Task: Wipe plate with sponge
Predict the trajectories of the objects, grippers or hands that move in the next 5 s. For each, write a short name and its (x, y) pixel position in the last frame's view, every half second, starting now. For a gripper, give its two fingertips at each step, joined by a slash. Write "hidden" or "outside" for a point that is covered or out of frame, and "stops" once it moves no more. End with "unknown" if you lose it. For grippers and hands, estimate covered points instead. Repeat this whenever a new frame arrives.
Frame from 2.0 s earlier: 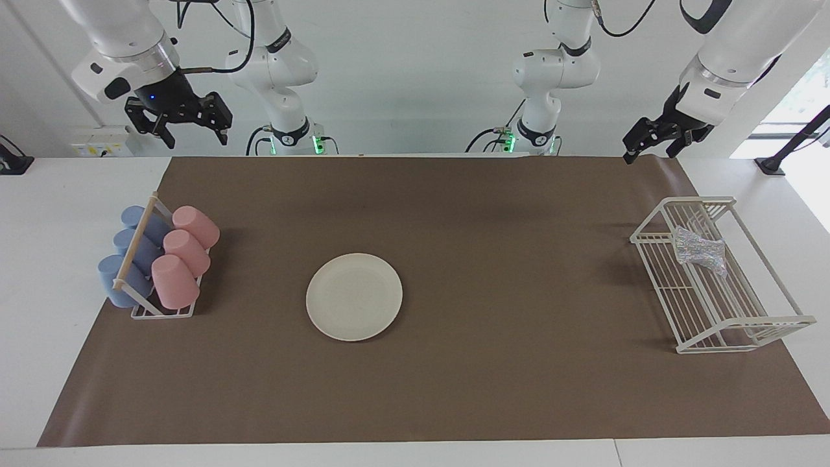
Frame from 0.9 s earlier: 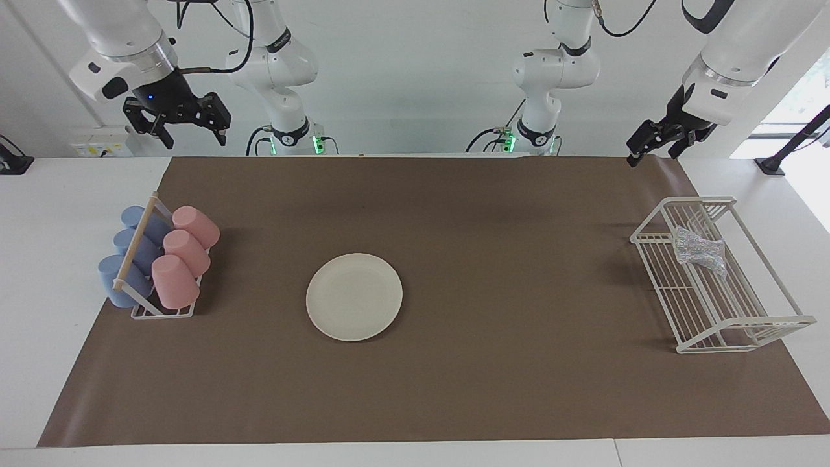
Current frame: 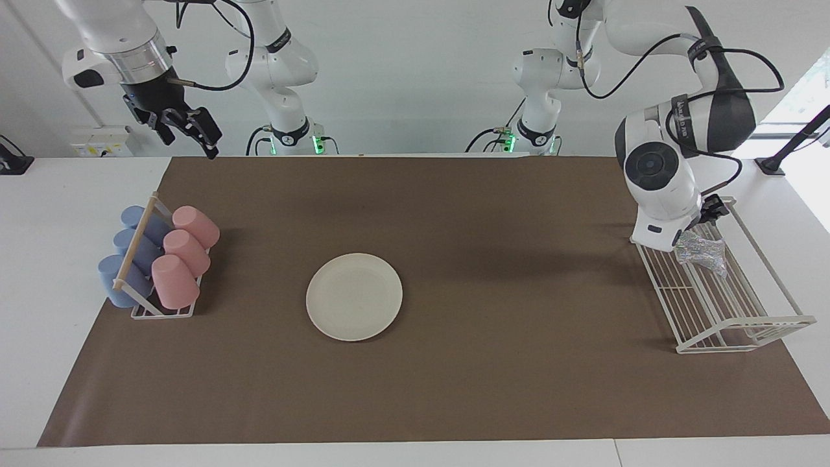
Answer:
silver mesh sponge: (699, 250) (699, 250) (702, 252) hidden (616, 189) (606, 183) (519, 168) (466, 153) (443, 142) stops
robot's left gripper: (671, 252)/(715, 232) (676, 264)/(712, 246) (696, 256)/(698, 255) (693, 232)/(696, 230) (631, 191)/(633, 191) (584, 178)/(585, 177) (524, 166)/(525, 166) (476, 150)/(476, 151) (452, 138)/(452, 139) stops
robot's right gripper: (176, 142)/(214, 158) (186, 151)/(216, 173) (214, 144)/(234, 169) (271, 128)/(283, 157) (289, 122)/(299, 152) (295, 110)/(306, 141) (334, 104)/(344, 133) (340, 104)/(351, 132) (400, 98)/(400, 125) (426, 105)/(427, 130) (431, 120)/(432, 145)

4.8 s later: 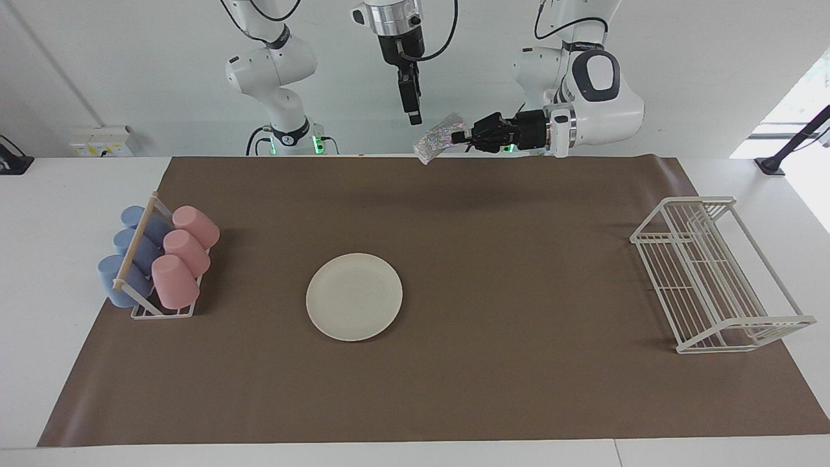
silver mesh sponge: (440, 137) (442, 134) (442, 134) (442, 134) (425, 146) (398, 166) (372, 212) (374, 268) (368, 282) (352, 290) (345, 294)
robot's left gripper: (453, 135)/(453, 136) (452, 132)/(452, 133) (455, 133)/(455, 134) (456, 129)/(457, 139) (473, 133)/(479, 152) (501, 154)/(513, 168) (535, 172)/(557, 180) (560, 187)/(589, 189) (566, 195)/(595, 196) stops
robot's right gripper: (428, 116)/(429, 141) (437, 127)/(438, 145) (440, 138)/(440, 140) (439, 139)/(440, 141) (418, 153)/(419, 155) (365, 186)/(366, 188) (371, 227)/(373, 230) (364, 276)/(365, 278) (366, 289)/(367, 291) (331, 302)/(332, 304) (361, 293)/(363, 295)

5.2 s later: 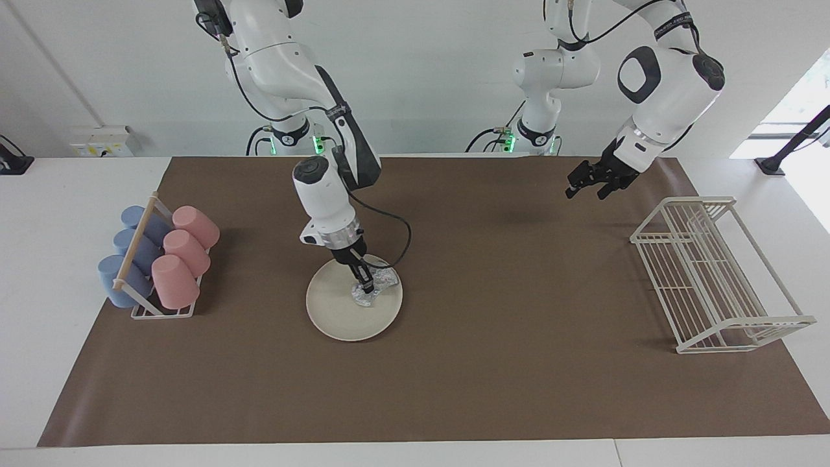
silver mesh sponge: (373, 285) (339, 297) (376, 282) (381, 251) (415, 157) (440, 130) (443, 132) (444, 132) (444, 133) (445, 135) (455, 145)
robot's left gripper: (569, 196)/(598, 197) (569, 196)/(598, 197) (569, 196)/(598, 197) (568, 196)/(598, 197) (544, 190)/(562, 194) (521, 162)/(526, 173) (489, 128)/(494, 145) (464, 123)/(471, 140) (460, 132)/(461, 133) (461, 132)/(461, 133) (475, 142)/(476, 143)
robot's right gripper: (370, 289)/(372, 292) (333, 302)/(335, 304) (371, 288)/(373, 290) (377, 249)/(378, 252) (408, 163)/(409, 165) (434, 134)/(435, 137) (439, 138)/(439, 140) (439, 138)/(439, 140) (439, 138)/(439, 141) (433, 135)/(436, 149) (372, 137)/(390, 161)

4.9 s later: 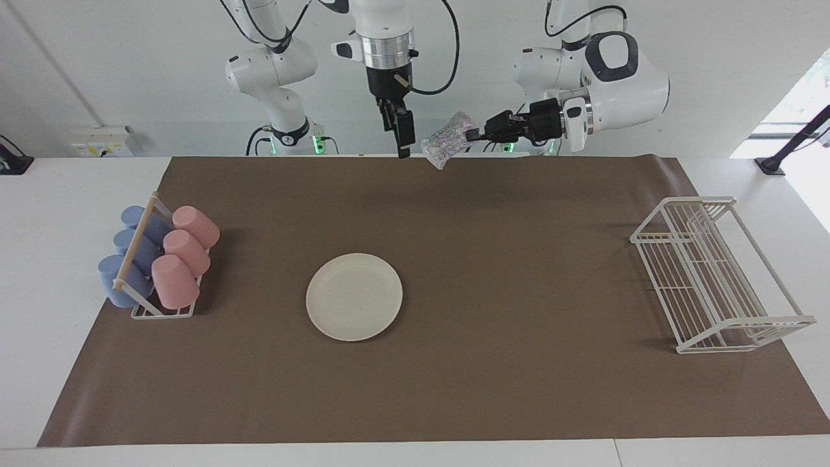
silver mesh sponge: (447, 140) (476, 157) (548, 190) (601, 195) (645, 195) (684, 195) (701, 212) (695, 225) (693, 231) stops
robot's left gripper: (467, 136)/(468, 136) (512, 166)/(513, 166) (561, 187)/(563, 187) (613, 186)/(615, 186) (646, 181)/(648, 180) (690, 186)/(692, 185) (696, 217)/(698, 216) (683, 230)/(684, 229) (675, 238)/(687, 229) (659, 247)/(694, 221) (669, 229)/(708, 203)
robot's right gripper: (393, 132)/(406, 158) (299, 147)/(333, 166) (228, 157)/(275, 163) (193, 163)/(242, 163) (179, 164)/(228, 164) (165, 167)/(213, 168) stops

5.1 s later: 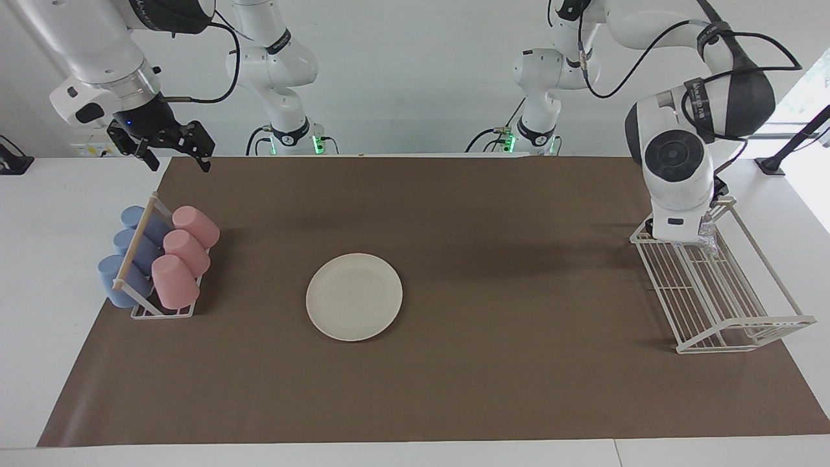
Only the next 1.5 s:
robot's left gripper: (666, 225)/(705, 199) (662, 179)/(701, 162) (633, 159)/(671, 150) (636, 170)/(675, 162)

